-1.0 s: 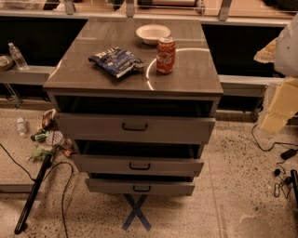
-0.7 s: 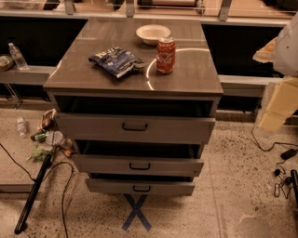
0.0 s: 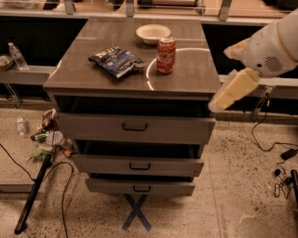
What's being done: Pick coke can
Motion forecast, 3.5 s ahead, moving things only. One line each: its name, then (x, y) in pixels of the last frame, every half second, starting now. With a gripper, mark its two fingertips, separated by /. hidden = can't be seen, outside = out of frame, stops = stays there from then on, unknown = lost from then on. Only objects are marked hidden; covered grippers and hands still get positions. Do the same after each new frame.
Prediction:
red coke can: (166, 56) (166, 56) (166, 56) (166, 56) (166, 56) (166, 54) (166, 48) (166, 42)
robot gripper with yellow fingers: (212, 109)/(214, 99) (189, 89)/(191, 81) (179, 69)/(183, 62) (171, 65)/(176, 56) (164, 60)/(169, 49) (159, 56)/(163, 44) (158, 51)/(162, 41) (158, 46)/(161, 38)

